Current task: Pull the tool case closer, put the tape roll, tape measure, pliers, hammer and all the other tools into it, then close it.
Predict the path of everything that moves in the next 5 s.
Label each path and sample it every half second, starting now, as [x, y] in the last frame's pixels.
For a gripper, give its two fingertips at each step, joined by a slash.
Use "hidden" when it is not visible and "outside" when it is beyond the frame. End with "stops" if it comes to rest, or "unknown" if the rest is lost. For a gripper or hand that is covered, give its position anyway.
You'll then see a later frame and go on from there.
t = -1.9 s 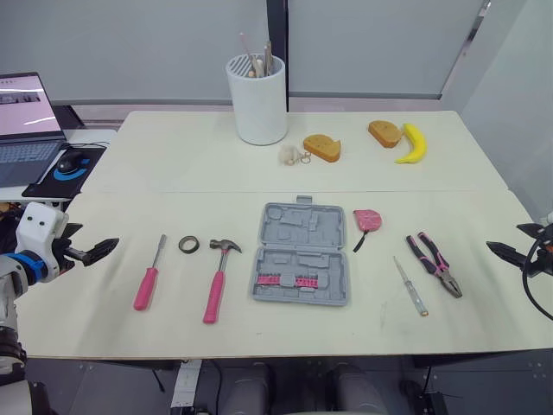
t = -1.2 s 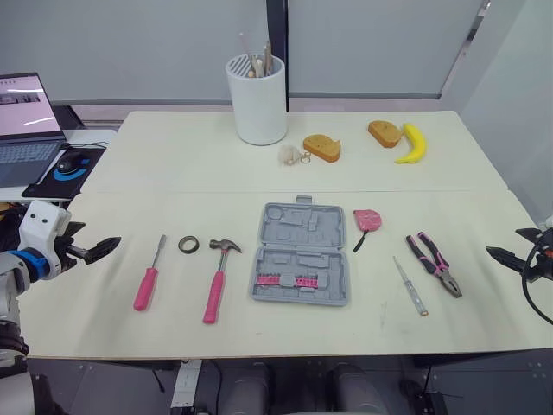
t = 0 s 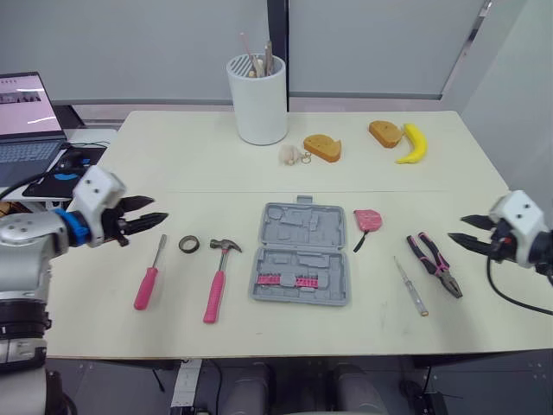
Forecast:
grey plastic tool case: [302, 253] [302, 253] [302, 253] [302, 253] [303, 252] [312, 265] [314, 284] [313, 294] [315, 304] [314, 316] [314, 320]
left gripper: [155, 200]/[168, 214] [202, 218]/[211, 227] [249, 236]/[253, 239] [254, 239]/[257, 243] [260, 244]/[263, 246] [267, 257]/[270, 259] [269, 275]/[271, 278] [266, 284]/[269, 288] [268, 292]/[271, 296] [266, 303]/[268, 306] [265, 307]/[266, 311]
right gripper: [460, 219]/[447, 234] [409, 232]/[400, 243] [359, 245]/[354, 251] [351, 245]/[347, 249] [344, 244]/[340, 246] [353, 255]/[349, 258] [355, 273]/[352, 276] [355, 281]/[352, 284] [359, 290]/[355, 294] [359, 303]/[355, 305] [359, 307]/[355, 310]

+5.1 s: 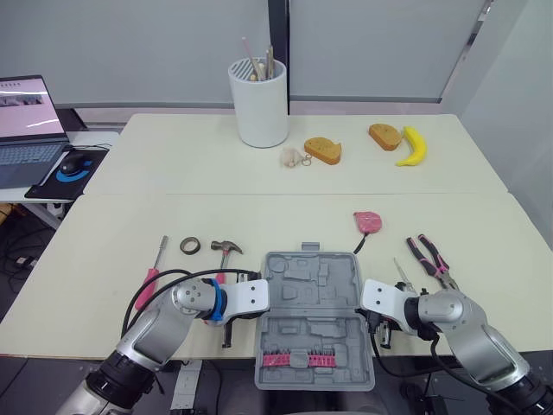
left gripper: [264, 308]/[266, 311] [264, 307]/[266, 311] [264, 307]/[265, 311] [226, 296]/[233, 302] [164, 277]/[179, 288] [101, 258]/[125, 273] [87, 252]/[113, 270] [105, 253]/[129, 275] [123, 255]/[145, 279] [126, 260]/[148, 286] [158, 251]/[170, 267]
right gripper: [359, 307]/[355, 310] [359, 307]/[355, 310] [359, 306]/[355, 310] [391, 295]/[382, 302] [442, 276]/[428, 290] [494, 257]/[473, 277] [479, 235]/[458, 263] [418, 211]/[401, 246] [358, 186]/[345, 230] [325, 181]/[313, 228] [315, 187]/[303, 233]

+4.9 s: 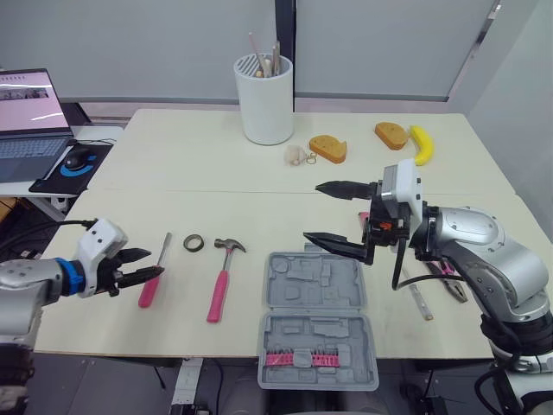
black tape roll: [189, 245] [189, 245] [189, 245] [188, 246] [183, 235] [217, 239] [270, 258] [277, 262] stops
left gripper: [152, 252]/[165, 269] [182, 245]/[190, 260] [193, 244]/[199, 255] [193, 246]/[196, 253] [188, 236]/[191, 241] [221, 240]/[224, 246] [273, 259]/[276, 265] [281, 262]/[283, 268] stops
right gripper: [314, 188]/[302, 233] [319, 186]/[304, 231] [322, 187]/[306, 231] [322, 191]/[306, 236] [327, 206]/[313, 251] [331, 221]/[319, 265] [333, 231]/[322, 274] [337, 238]/[326, 281] [339, 241]/[327, 284] [342, 240]/[330, 282] [344, 239]/[331, 280]

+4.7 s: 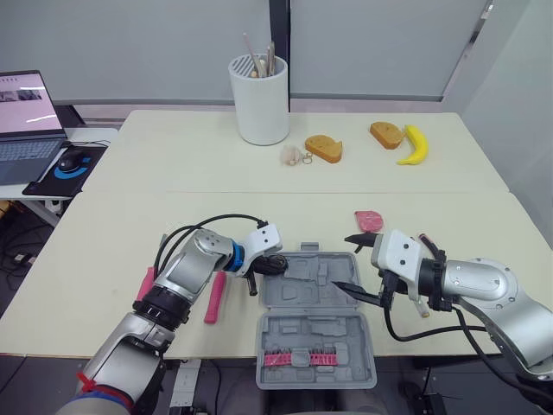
left gripper: [282, 261]/[284, 270] [282, 257]/[285, 266] [282, 252]/[286, 262] [282, 249]/[286, 260] [286, 253]/[290, 263] [286, 254]/[291, 264] [229, 245]/[240, 260] [98, 230]/[124, 254] [59, 237]/[88, 254] [143, 220]/[167, 246] [227, 203]/[246, 238]
right gripper: [344, 239]/[331, 281] [344, 238]/[331, 280] [343, 237]/[330, 279] [343, 236]/[331, 279] [345, 237]/[332, 279] [348, 233]/[335, 274] [384, 228]/[368, 265] [465, 225]/[445, 253] [486, 228]/[466, 251] [446, 231]/[430, 246] [406, 234]/[394, 242]

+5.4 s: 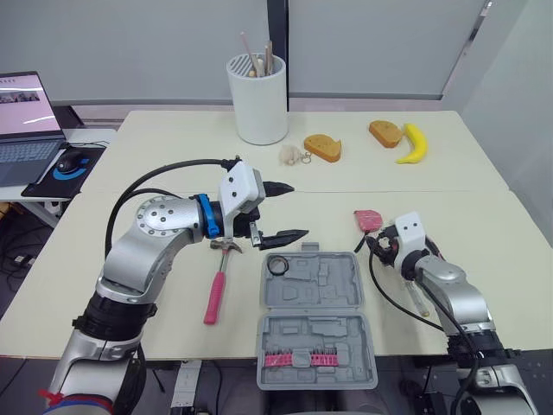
pink tape measure: [368, 220] [368, 220] [368, 220] [371, 234] [374, 250] [379, 283] [385, 318] [384, 320] [384, 321] [384, 321] [393, 311]
left gripper: [295, 189]/[309, 231] [299, 193]/[313, 234] [300, 194]/[314, 235] [304, 208]/[315, 252] [309, 227]/[317, 272] [314, 250]/[320, 298] [320, 272]/[323, 324] [323, 278]/[322, 333] [322, 279]/[318, 335] [319, 278]/[314, 334] [318, 274]/[316, 328]
right gripper: [373, 237]/[365, 239] [367, 234]/[361, 237] [362, 235]/[359, 238] [368, 250]/[365, 252] [377, 267]/[374, 269] [386, 301]/[382, 304] [392, 334]/[388, 341] [389, 313]/[386, 338] [385, 304]/[385, 339] [379, 299]/[384, 341] [387, 293]/[390, 329]

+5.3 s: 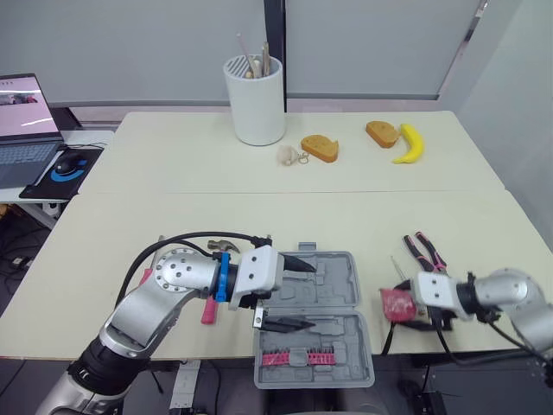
pink tape measure: [398, 305] [353, 265] [345, 268] [339, 268] stops
left gripper: [317, 271]/[316, 324] [292, 240]/[303, 286] [287, 243]/[298, 288] [285, 244]/[297, 289] [288, 242]/[299, 287] [291, 241]/[301, 287] [294, 239]/[303, 285] [295, 239]/[304, 284] [278, 243]/[289, 287] [195, 248]/[213, 281] [112, 254]/[136, 275]
right gripper: [391, 290]/[393, 322] [352, 252]/[350, 281] [345, 255]/[343, 282] [341, 254]/[339, 283] [340, 246]/[339, 281] [339, 244]/[338, 273] [338, 256]/[335, 270] [338, 260]/[333, 272] [349, 260]/[342, 272] [407, 253]/[395, 268] [465, 245]/[447, 264]

